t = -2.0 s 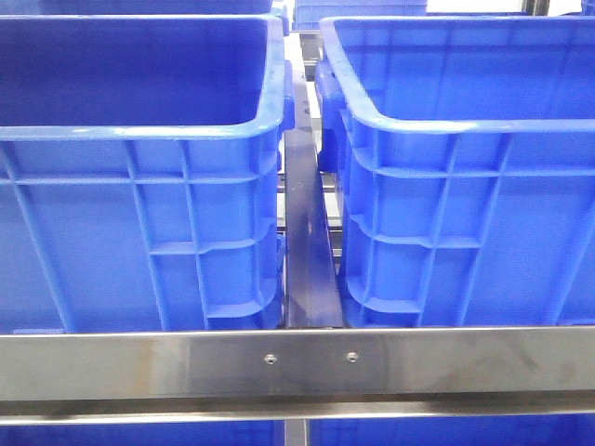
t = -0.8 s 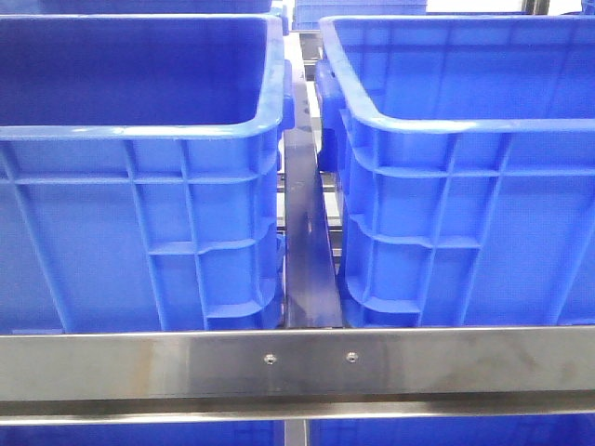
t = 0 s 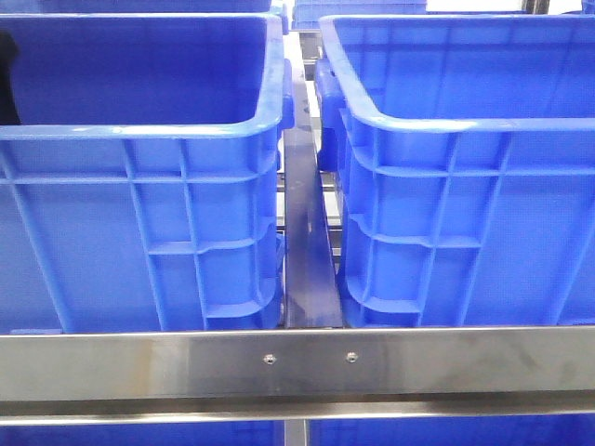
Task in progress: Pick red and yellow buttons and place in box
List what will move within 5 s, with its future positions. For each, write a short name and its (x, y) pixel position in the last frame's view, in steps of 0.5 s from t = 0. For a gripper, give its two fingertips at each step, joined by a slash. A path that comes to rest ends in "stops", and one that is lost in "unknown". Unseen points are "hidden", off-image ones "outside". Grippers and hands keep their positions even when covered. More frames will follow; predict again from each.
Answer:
red mushroom push button: hidden hidden hidden (60, 99) (177, 29) (257, 35) (316, 46) stops
left gripper: (0, 144)/(19, 138) (0, 200)/(30, 195) (5, 190)/(26, 184) (51, 126)/(73, 113) (189, 48)/(193, 28) (266, 60)/(267, 37) (327, 77)/(324, 52) (327, 77)/(324, 52) (327, 77)/(324, 52) (327, 76)/(323, 51) (324, 75)/(323, 42)
right gripper: outside outside outside outside outside outside outside outside outside (397, 49)/(392, 0) (386, 30)/(377, 0)

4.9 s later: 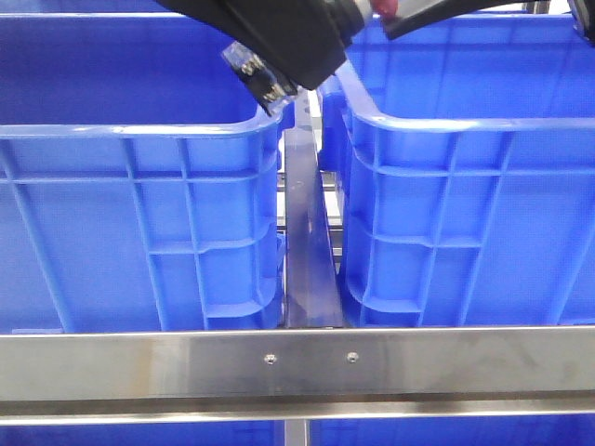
red mushroom push button: (314, 44) hidden hidden (498, 21) (495, 63) (492, 104) (488, 125) (482, 130) stops
left gripper: (326, 75)/(323, 50) (319, 76)/(325, 19) (318, 71)/(323, 3) (321, 65)/(321, 0) (323, 63)/(322, 0) (325, 62)/(323, 0) (325, 61)/(324, 0) (325, 61)/(324, 0) (327, 58)/(325, 0) (287, 59)/(303, 8) (71, 31)/(179, 67)
right gripper: (386, 30)/(377, 0) outside outside outside outside (478, 106)/(502, 108) (471, 113)/(511, 114) (459, 125)/(527, 125) (503, 69)/(573, 66) (527, 23)/(593, 17) (540, 13)/(593, 5)

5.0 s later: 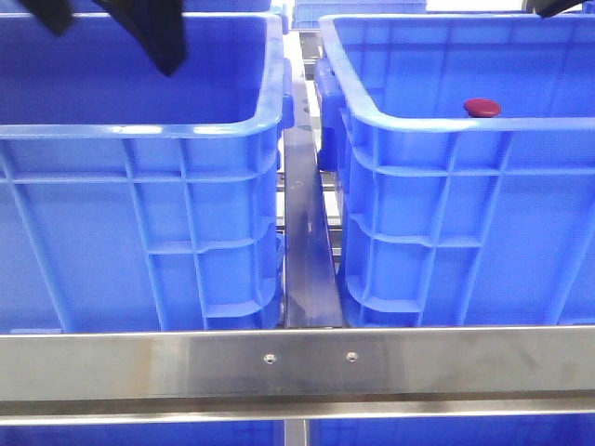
yellow mushroom push button: hidden hidden hidden hidden hidden (145, 25) (200, 5) (271, 12) (299, 19) stops
left gripper: (58, 30)/(171, 71) (16, 99)/(123, 108) (18, 161)/(129, 155) (49, 194)/(139, 189) (74, 189)/(121, 184) (131, 67)/(153, 53) outside (309, 20)/(302, 19) stops
right gripper: (541, 12)/(593, 5) (541, 11)/(593, 4) (541, 11)/(593, 4) (541, 11)/(593, 4) (541, 11)/(593, 4) (540, 11)/(593, 4) (529, 8)/(584, 1) (501, 2)/(535, 0) (439, 6)/(451, 0) (383, 10)/(383, 0) (369, 8)/(365, 0)

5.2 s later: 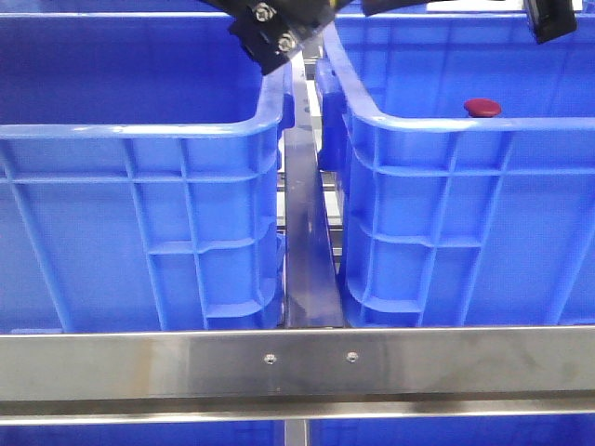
yellow mushroom push button: (298, 17) (297, 14) hidden (550, 38) (572, 93) (574, 106) (575, 119) (577, 132) stops
left gripper: (309, 19)/(301, 19) (268, 12)/(242, 37) (144, 2)/(191, 0) (98, 18)/(149, 4) (97, 19)/(149, 4) (96, 20)/(148, 4) (96, 21)/(147, 5) (96, 22)/(146, 6) outside outside outside
right gripper: (363, 7)/(358, 0) (361, 6)/(356, 0) outside (549, 14)/(575, 14) (562, 72)/(591, 74) (559, 85)/(593, 87) (557, 98)/(593, 99) (555, 111)/(593, 111) outside outside outside

